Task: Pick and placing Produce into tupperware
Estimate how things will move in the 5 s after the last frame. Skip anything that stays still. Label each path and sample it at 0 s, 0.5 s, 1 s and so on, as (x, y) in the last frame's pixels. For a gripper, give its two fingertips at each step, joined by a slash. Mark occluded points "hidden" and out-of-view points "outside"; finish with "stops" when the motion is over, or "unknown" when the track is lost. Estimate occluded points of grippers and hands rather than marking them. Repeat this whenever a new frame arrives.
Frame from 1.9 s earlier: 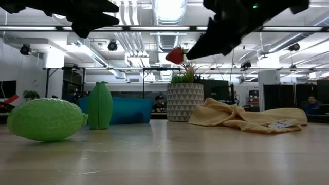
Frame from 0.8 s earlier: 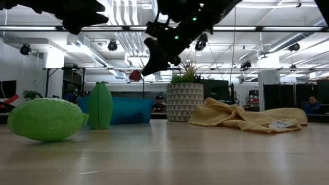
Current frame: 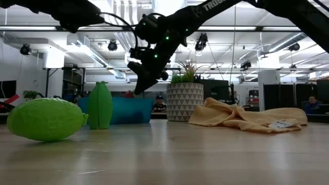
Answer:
robot's left gripper: (101, 18)/(99, 11) (101, 16)/(97, 8) (101, 15)/(97, 8) (101, 15)/(97, 8) (101, 16)/(97, 10) (100, 11)/(96, 6) (100, 11)/(96, 5) (103, 11)/(100, 6) (106, 17)/(102, 12) stops
robot's right gripper: (136, 92)/(136, 92) (138, 95)/(138, 95) (137, 94)/(137, 94) (136, 94)/(138, 94) (127, 52)/(129, 53) outside outside (285, 19)/(277, 30) outside outside outside

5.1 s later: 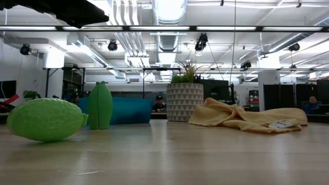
pink toy fruit: hidden hidden hidden hidden hidden hidden (299, 53) (284, 17) (302, 35) (257, 63) (183, 52)
robot's right gripper: outside outside outside outside outside outside (288, 59)/(286, 64) (256, 20)/(253, 27) outside/(315, 33) (251, 72)/(247, 76) (173, 53)/(174, 55)

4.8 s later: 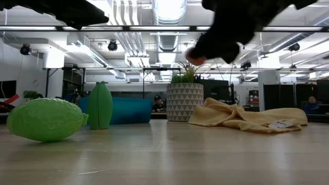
pink toy fruit: (196, 56) (164, 46) (147, 58) (145, 70) (144, 82) (143, 94) hidden hidden hidden hidden hidden
robot's right gripper: (193, 59)/(193, 61) (159, 45)/(159, 47) (143, 58)/(144, 59) (131, 79)/(132, 80) (139, 93)/(141, 93) (140, 94)/(142, 95) (138, 92)/(142, 93) (147, 9)/(148, 14) outside outside outside

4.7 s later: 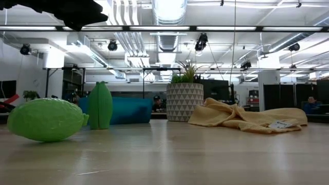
robot's left gripper: (105, 16)/(101, 9) (104, 17)/(101, 10) (104, 18)/(101, 10) (105, 17)/(101, 9) (105, 16)/(101, 9) (107, 17)/(103, 10) (111, 21)/(108, 14) (110, 15)/(106, 7) (110, 14)/(106, 5) outside outside

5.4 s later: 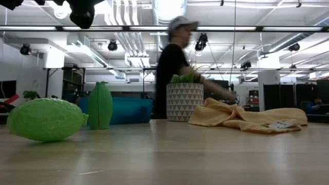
small dark red fruit: hidden hidden hidden hidden hidden (131, 29) (139, 57) (122, 61) (135, 75) (136, 87) (138, 89)
robot's right gripper: outside outside outside outside outside (131, 31)/(131, 32) (137, 58)/(137, 58) (121, 62)/(121, 62) (134, 76)/(134, 76) (136, 87)/(136, 87) (139, 93)/(139, 93)

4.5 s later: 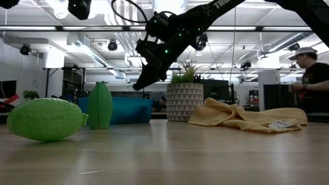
small dark red fruit: (136, 87) (138, 89) (139, 90) (140, 92) hidden hidden hidden hidden hidden hidden hidden
robot's right gripper: (136, 87)/(136, 87) (139, 93)/(139, 93) (139, 93)/(139, 93) (139, 92)/(140, 93) (142, 78)/(144, 79) outside outside (186, 57)/(174, 73) outside outside outside/(249, 2)

